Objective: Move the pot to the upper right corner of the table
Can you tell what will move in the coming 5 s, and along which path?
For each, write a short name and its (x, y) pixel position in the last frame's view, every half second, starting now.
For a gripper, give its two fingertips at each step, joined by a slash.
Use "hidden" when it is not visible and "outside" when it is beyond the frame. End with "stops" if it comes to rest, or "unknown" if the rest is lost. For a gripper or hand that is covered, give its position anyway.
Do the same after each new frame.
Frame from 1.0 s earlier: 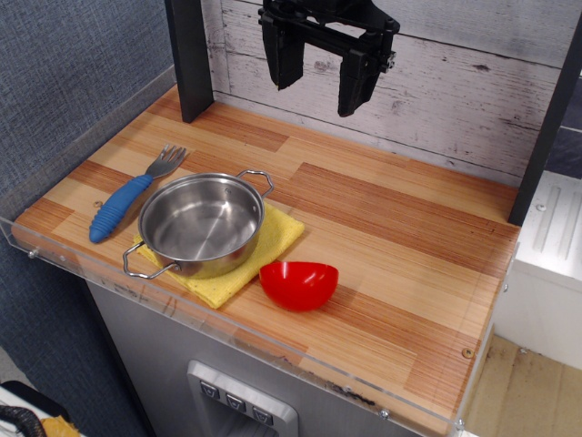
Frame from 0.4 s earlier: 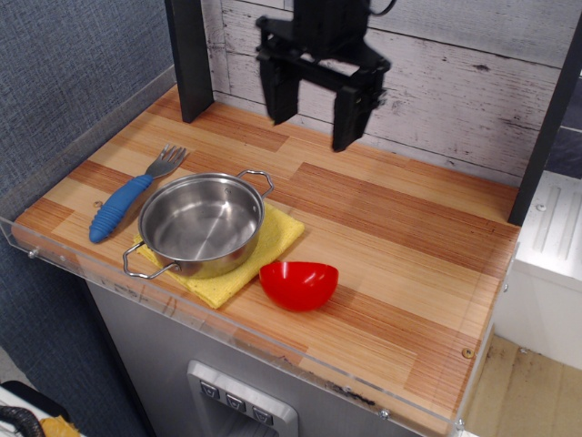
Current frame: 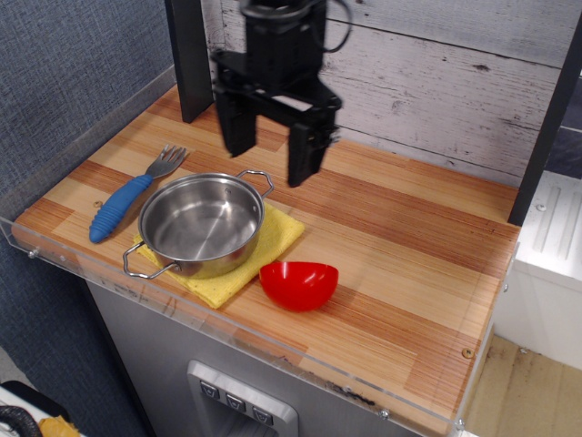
silver metal pot: (201, 225) (201, 225) (201, 225) (200, 225) (197, 223) (198, 156) (284, 82) (346, 132) (395, 183) (406, 196) (414, 208)
black robot gripper: (237, 154)/(296, 186) (217, 181)/(274, 212) (224, 203)/(276, 234) (222, 222)/(269, 251) (235, 236)/(256, 249) (226, 152)/(240, 161) (314, 74)/(326, 80) (377, 136)/(389, 144) (426, 197)/(439, 206) (437, 210)/(450, 220) (424, 208)/(450, 223)

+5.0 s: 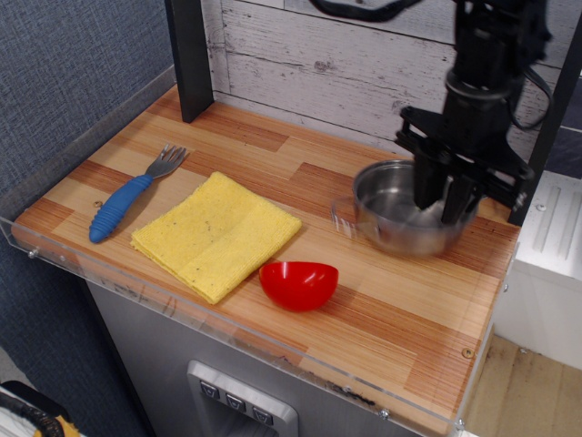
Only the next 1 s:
black robot gripper: (424, 208)/(450, 223) (323, 78)/(373, 88) (257, 11)/(321, 22)

